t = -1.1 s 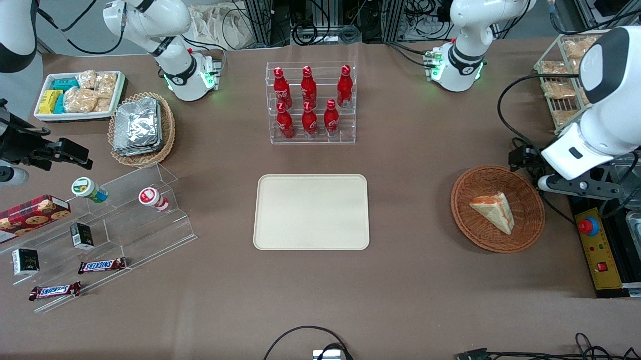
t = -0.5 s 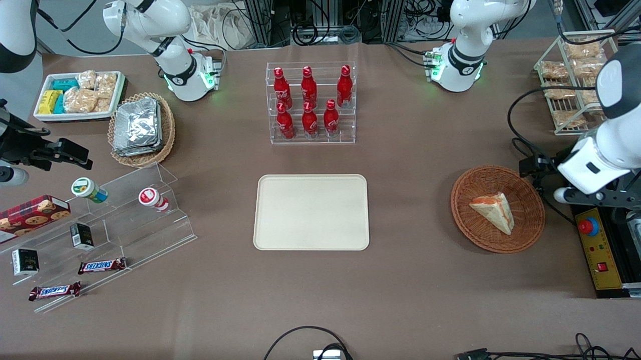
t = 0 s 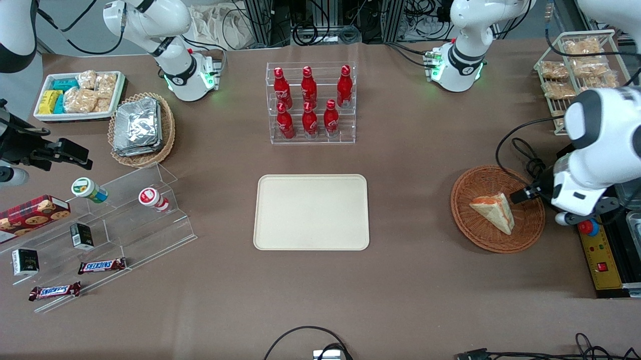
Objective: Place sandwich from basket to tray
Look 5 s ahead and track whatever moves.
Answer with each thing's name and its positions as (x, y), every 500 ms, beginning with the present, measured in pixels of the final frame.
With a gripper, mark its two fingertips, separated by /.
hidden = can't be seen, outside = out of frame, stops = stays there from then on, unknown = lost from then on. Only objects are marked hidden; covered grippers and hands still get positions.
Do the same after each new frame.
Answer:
triangular sandwich: (495, 212) (495, 212) (495, 212) (498, 210) (482, 208) (408, 213) (360, 217) hidden (353, 213) stops
gripper: (513, 200)/(541, 188) (495, 210)/(514, 192) (490, 213)/(504, 195) (493, 210)/(500, 203) (487, 198)/(493, 194) (402, 197)/(409, 197) (358, 207)/(363, 207) (340, 205)/(361, 205) (374, 213)/(405, 208) (416, 206)/(448, 196) (444, 194)/(476, 180)

